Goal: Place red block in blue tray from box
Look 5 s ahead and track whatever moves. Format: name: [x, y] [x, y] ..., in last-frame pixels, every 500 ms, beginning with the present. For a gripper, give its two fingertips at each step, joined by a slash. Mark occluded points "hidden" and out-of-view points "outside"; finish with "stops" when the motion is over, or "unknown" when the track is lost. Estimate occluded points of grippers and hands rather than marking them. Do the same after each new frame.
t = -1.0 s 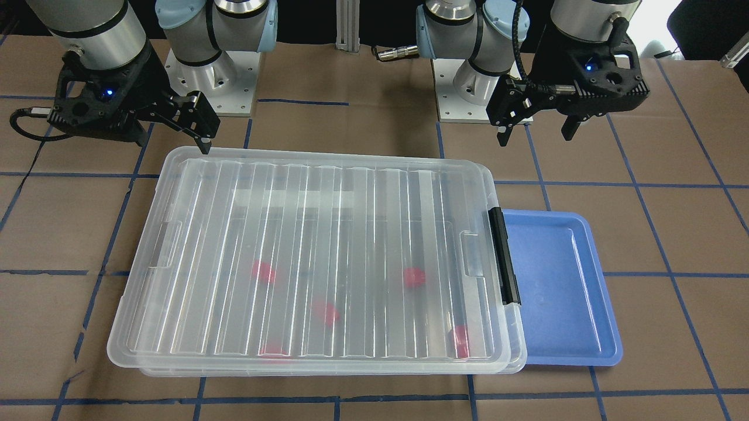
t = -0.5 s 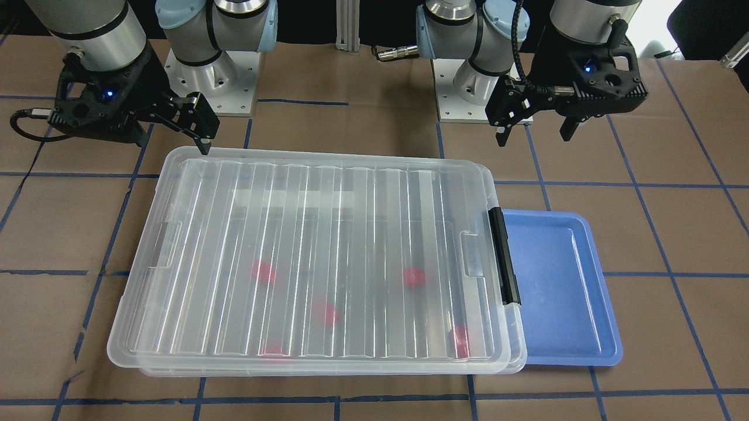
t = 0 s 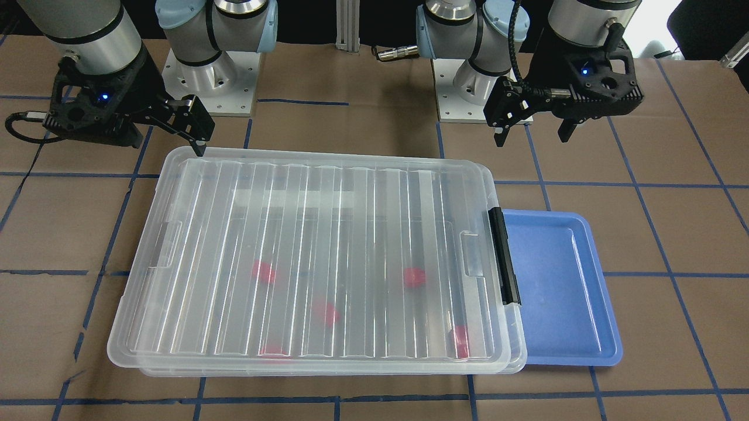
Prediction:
clear plastic lid: [317, 258] [317, 258] [317, 258] [300, 257] [240, 257] [197, 256] [163, 255] stops
red block: [413, 277] [413, 277] [413, 277] [413, 277] [413, 277] [413, 277] [413, 277] [413, 277] [413, 277] [422, 271] [442, 257]
robot's left gripper: [558, 139]/[500, 143] [559, 139]/[501, 142] [560, 138]/[502, 142] [560, 140]/[501, 141] [551, 154]/[492, 142] [506, 192]/[461, 159] [454, 240]/[433, 196] [422, 273]/[413, 233] [414, 285]/[408, 246] [412, 291]/[408, 260] [418, 286]/[416, 271]
robot's right gripper: [200, 152]/[142, 145] [167, 183]/[112, 178] [167, 218]/[116, 216] [144, 220]/[91, 220] [88, 212]/[33, 215] [34, 199]/outside [8, 192]/outside [6, 174]/outside [87, 155]/[24, 144] [188, 149]/[130, 135] [203, 150]/[146, 137]

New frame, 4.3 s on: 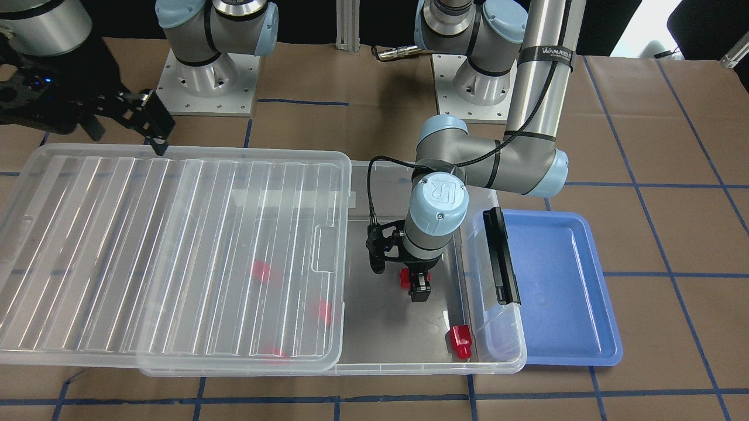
clear plastic lid: [163, 255] [163, 255] [163, 255] [163, 255] [163, 255] [163, 255] [165, 255] [177, 256] [192, 256] [234, 257] [271, 259]
red block: [413, 277] [434, 263] [455, 248] [482, 240] [527, 249] [560, 260] [542, 272] stops
robot's left gripper: [412, 290]/[408, 253] [412, 287]/[410, 270] [435, 275]/[431, 259] [496, 243]/[489, 225] [571, 246]/[564, 228] [557, 271]/[554, 256] [538, 282]/[535, 266] [552, 284]/[544, 244] [566, 242]/[551, 194] [558, 197]/[529, 147] [551, 177]/[503, 139]
robot's right gripper: [157, 151]/[98, 137] [202, 149]/[145, 136] [203, 151]/[145, 137] [187, 153]/[127, 143] [54, 164]/outside outside outside [7, 224]/outside [29, 225]/outside [66, 223]/[25, 220] [116, 221]/[74, 217]

